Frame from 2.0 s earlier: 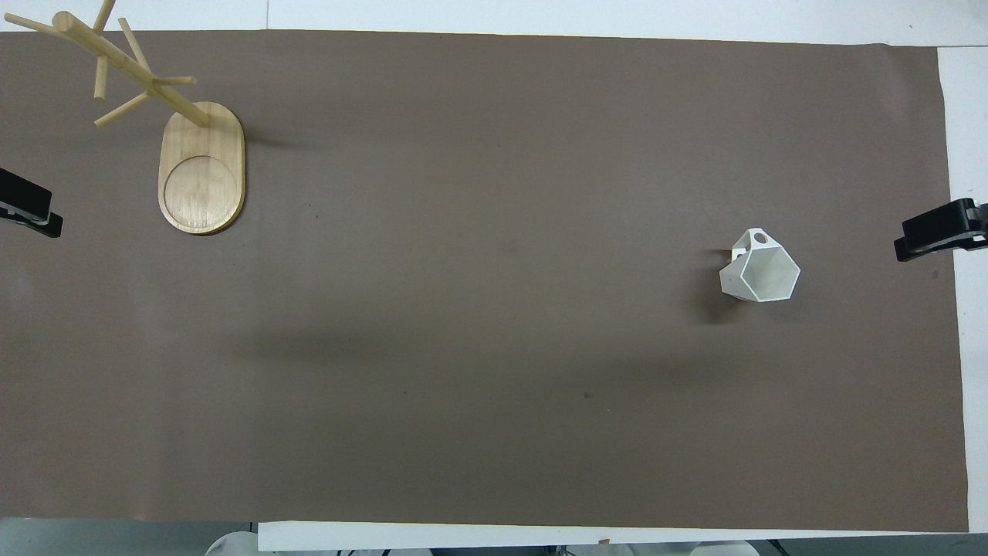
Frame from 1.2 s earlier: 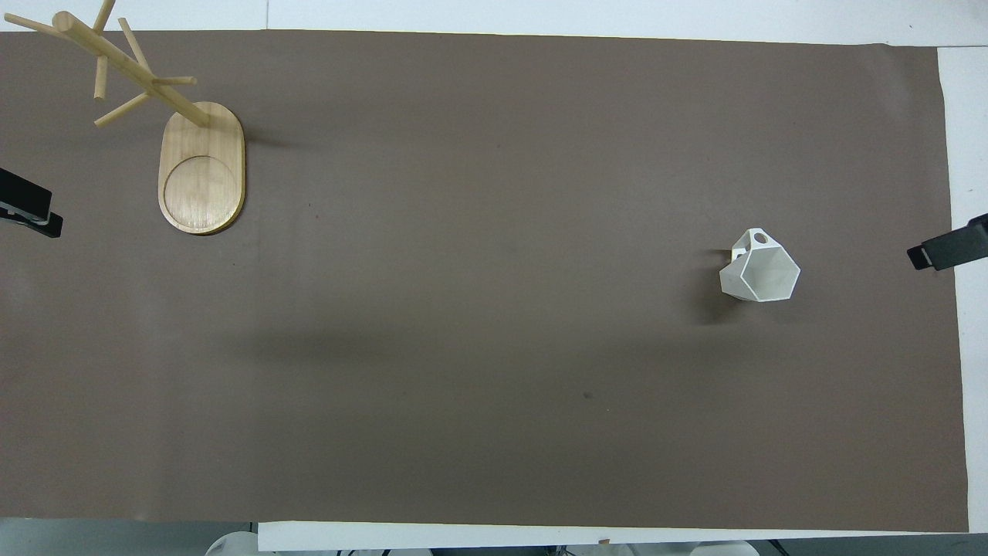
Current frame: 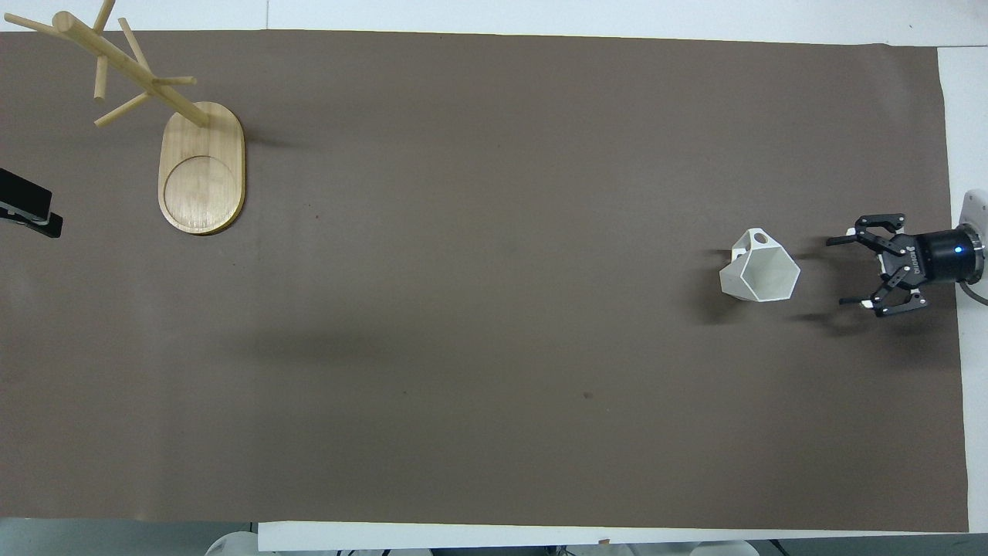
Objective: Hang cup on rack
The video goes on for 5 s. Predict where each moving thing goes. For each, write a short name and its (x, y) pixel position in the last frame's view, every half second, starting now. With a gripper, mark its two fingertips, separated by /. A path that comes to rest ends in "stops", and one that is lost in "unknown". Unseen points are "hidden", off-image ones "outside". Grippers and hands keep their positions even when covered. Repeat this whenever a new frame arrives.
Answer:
white faceted cup: (760, 269) (760, 269) (760, 269) (757, 269) (683, 242) (548, 191) (456, 197) (414, 209) (411, 204) (412, 200) (405, 188)
robot's left gripper: (50, 227)/outside (50, 227)/outside (50, 227)/outside (50, 227)/outside (60, 221)/outside (189, 217)/(104, 245) (353, 208)/(288, 255) (413, 190)/(357, 234) (400, 199)/(366, 223) (382, 210)/(377, 213) (378, 203)/(375, 205)
robot's right gripper: (825, 244)/(838, 298) (762, 247)/(772, 301) (743, 249)/(752, 304) (726, 260)/(735, 304) (684, 231)/(694, 277) (528, 180)/(529, 229) (441, 189)/(436, 238) (401, 192)/(393, 244) (401, 188)/(392, 240) (404, 186)/(394, 238) (435, 160)/(420, 226)

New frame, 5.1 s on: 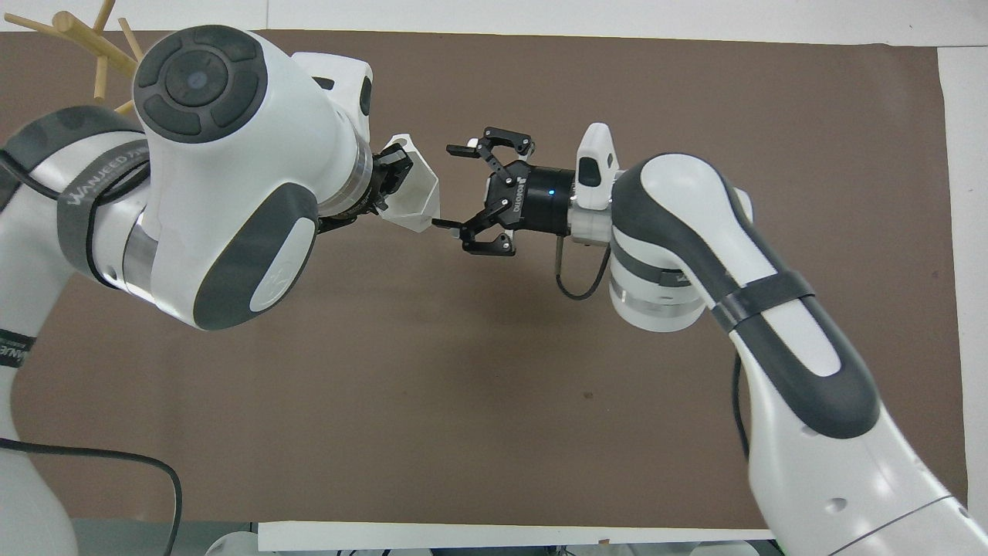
white faceted cup: (404, 187) (374, 149) (337, 161) (295, 162) (265, 112) (252, 101) (238, 100) (216, 102) (202, 101) (195, 101) (193, 105)
robot's left gripper: (377, 202)/(374, 204) (343, 162)/(341, 164) (322, 185)/(321, 187) (258, 177)/(258, 178) (245, 128)/(244, 130) (239, 126)/(239, 128) (228, 125)/(227, 127) (201, 126)/(201, 128) (196, 135)/(194, 142) (185, 115)/(173, 167) (128, 158)/(93, 211)
robot's right gripper: (451, 151)/(437, 219) (635, 127)/(627, 192) (750, 135)/(736, 199) (885, 160)/(843, 218) outside/(910, 259) outside/(937, 274) outside/(919, 251) outside/(912, 255) stops

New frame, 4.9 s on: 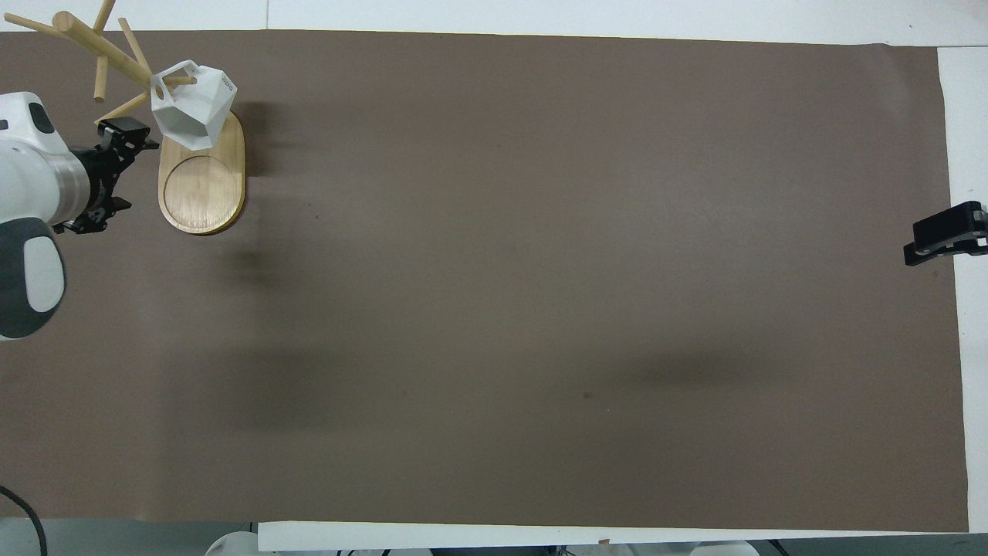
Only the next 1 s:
robot's left gripper: (139, 149)/(111, 203) (82, 214)/(9, 251) (66, 244)/outside

